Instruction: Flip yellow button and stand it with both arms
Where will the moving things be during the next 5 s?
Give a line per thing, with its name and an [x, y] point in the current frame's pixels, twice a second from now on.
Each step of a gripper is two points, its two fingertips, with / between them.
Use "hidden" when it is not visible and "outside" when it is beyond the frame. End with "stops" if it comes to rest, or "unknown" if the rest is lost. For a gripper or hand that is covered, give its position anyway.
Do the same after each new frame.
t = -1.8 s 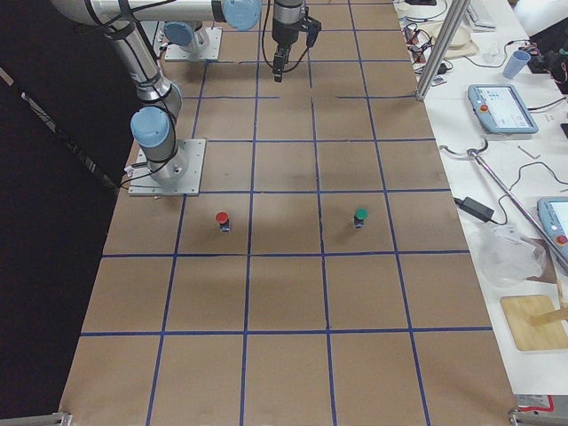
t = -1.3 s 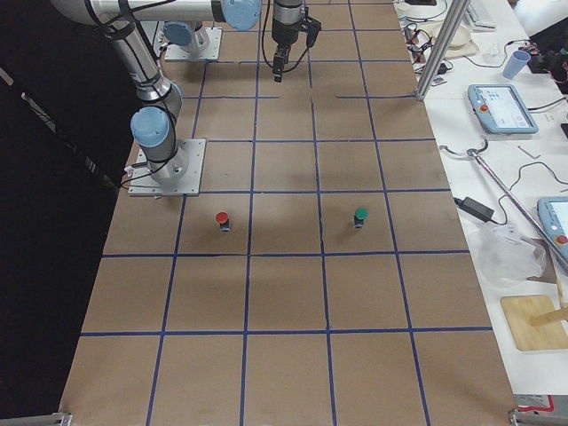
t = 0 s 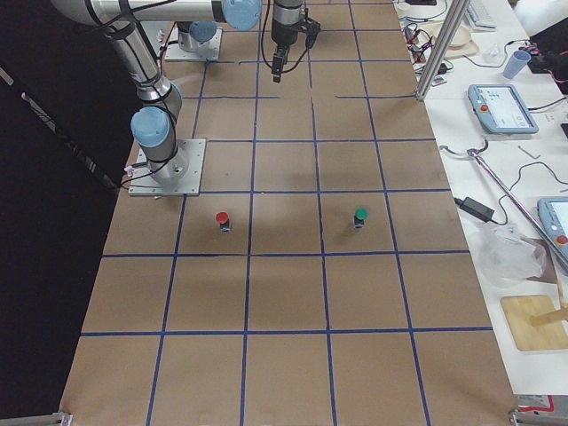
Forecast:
robot's left gripper: outside outside outside outside/[281, 2] [295, 1]/[282, 5] [295, 1]/[282, 5] [291, 3]/[285, 5] [292, 2]/[286, 3] [289, 0]/[283, 2] outside outside

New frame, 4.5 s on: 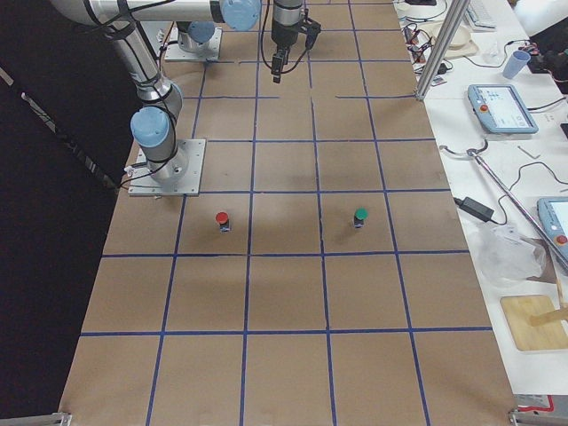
robot's right gripper: [284, 65]/[277, 82] [281, 57]/[268, 77] [288, 34]/[267, 51] [304, 15]/[278, 27] [312, 9]/[284, 16] outside/[285, 1] outside outside outside stops

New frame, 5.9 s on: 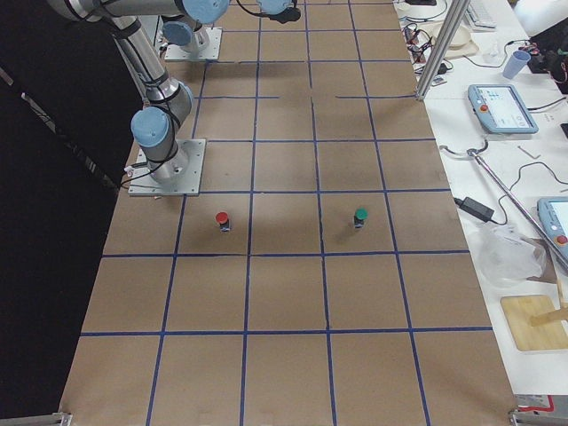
yellow push button: hidden hidden hidden hidden [258, 62] [262, 84] [268, 113] [273, 142] [279, 173] [285, 203] [286, 210]
robot's right gripper: outside outside outside [285, 14]/[273, 19] [266, 44]/[259, 53] [259, 72]/[260, 82] [268, 104]/[274, 113] [268, 138]/[277, 145] [269, 173]/[280, 180] [278, 199]/[289, 203] [280, 205]/[291, 209]

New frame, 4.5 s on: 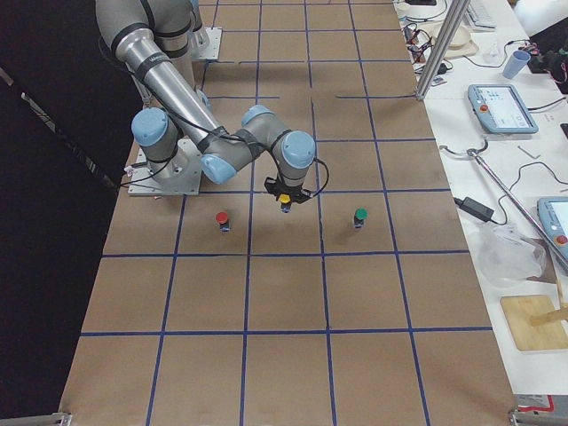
yellow push button: [285, 203] [286, 211] [287, 216] stops
robot's right gripper: [278, 200]/[289, 203] [280, 205]/[291, 209] [280, 212]/[291, 215] [279, 213]/[291, 216] [276, 210]/[297, 217] [276, 202]/[300, 213] [272, 160]/[292, 179] [276, 105]/[284, 127] [280, 70]/[276, 91] [276, 48]/[271, 67] [276, 58]/[269, 76]

